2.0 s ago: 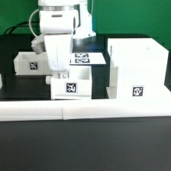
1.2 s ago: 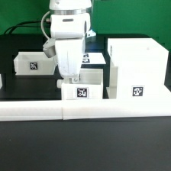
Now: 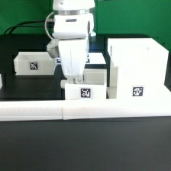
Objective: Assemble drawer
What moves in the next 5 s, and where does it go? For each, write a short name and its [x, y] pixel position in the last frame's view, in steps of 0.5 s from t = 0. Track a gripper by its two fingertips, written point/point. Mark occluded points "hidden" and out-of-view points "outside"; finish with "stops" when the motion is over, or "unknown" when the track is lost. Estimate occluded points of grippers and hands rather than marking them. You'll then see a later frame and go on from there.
white drawer with knob: [85, 87] [87, 86] [90, 87] [91, 88] [93, 89] stops
gripper: [80, 81]/[80, 80] [81, 81]/[81, 81] [83, 82]/[84, 81] [84, 83]/[84, 82] [83, 83]/[83, 82] [83, 82]/[83, 82] [83, 82]/[82, 82] [83, 83]/[83, 83] [84, 84]/[84, 83] [85, 83]/[85, 82] [83, 83]/[83, 82]

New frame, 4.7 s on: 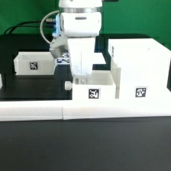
white drawer with knob: [92, 88] [94, 88] [96, 88] [97, 88] [97, 89] [100, 89] [103, 89] [105, 90] stops
gripper: [83, 83]/[82, 82] [84, 83]/[84, 82] [86, 83]/[86, 82] [87, 83]/[86, 83] [86, 83]/[86, 83] [87, 83]/[87, 83] [91, 85]/[90, 84] [92, 85]/[92, 84] [95, 84]/[95, 84] [95, 77]/[94, 68] [75, 72]/[74, 63]

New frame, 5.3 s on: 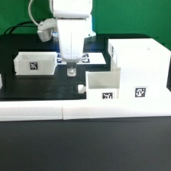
white drawer with knob: [106, 91] [106, 91] [107, 91] [114, 91] [122, 90] [132, 90] stops
gripper: [72, 73]/[71, 63] [58, 84]/[57, 73] [76, 89]/[75, 76] [84, 93]/[85, 79] [88, 94]/[89, 80] [100, 93]/[102, 79] [81, 88]/[84, 75] [74, 79]/[78, 68] [66, 69]/[75, 61] [59, 69]/[75, 61] [52, 60]/[74, 55]

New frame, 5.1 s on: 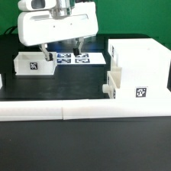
white drawer with knob: [36, 63] [36, 63] [36, 63] [36, 63] [36, 63] [36, 63] [36, 63] [39, 64] [44, 62] [61, 55] [67, 55]
gripper: [51, 60]/[74, 55] [45, 54]/[69, 51] [43, 53]/[66, 50] [45, 54]/[68, 52] [45, 59]/[68, 57] [45, 64]/[67, 63] [48, 65]/[65, 64] [55, 64]/[58, 64] [60, 62]/[61, 62] [79, 53]/[81, 53] [82, 54]/[84, 54]

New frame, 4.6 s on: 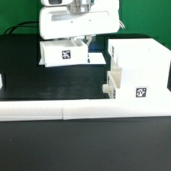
white drawer with knob: [64, 53] [68, 55] [71, 58] [75, 60] [77, 63] [80, 66] [84, 68] [87, 69] [90, 69] [96, 71] [97, 71]
gripper: [81, 53]/[83, 52] [82, 54]/[84, 54] [78, 55]/[80, 55] [76, 57]/[77, 56] [72, 59]/[72, 58] [73, 64]/[73, 63] [74, 65]/[74, 64] [77, 66]/[77, 65] [79, 66]/[79, 66] [86, 66]/[86, 65] [87, 67]/[87, 66]

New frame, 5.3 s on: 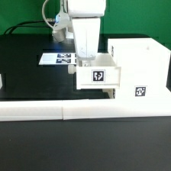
white drawer with knob: [97, 71] [98, 71] [99, 71] [100, 71] [101, 71] [102, 70] [104, 71] stops
gripper: [86, 67]/[86, 66] [84, 67]/[84, 67] [84, 68]/[83, 67] [88, 67]/[87, 67] [88, 68]/[88, 67] [88, 67]/[88, 67] [91, 68]/[91, 67] [92, 69]/[91, 64] [92, 60]/[89, 52] [74, 52]/[72, 45] [61, 66]/[58, 57]

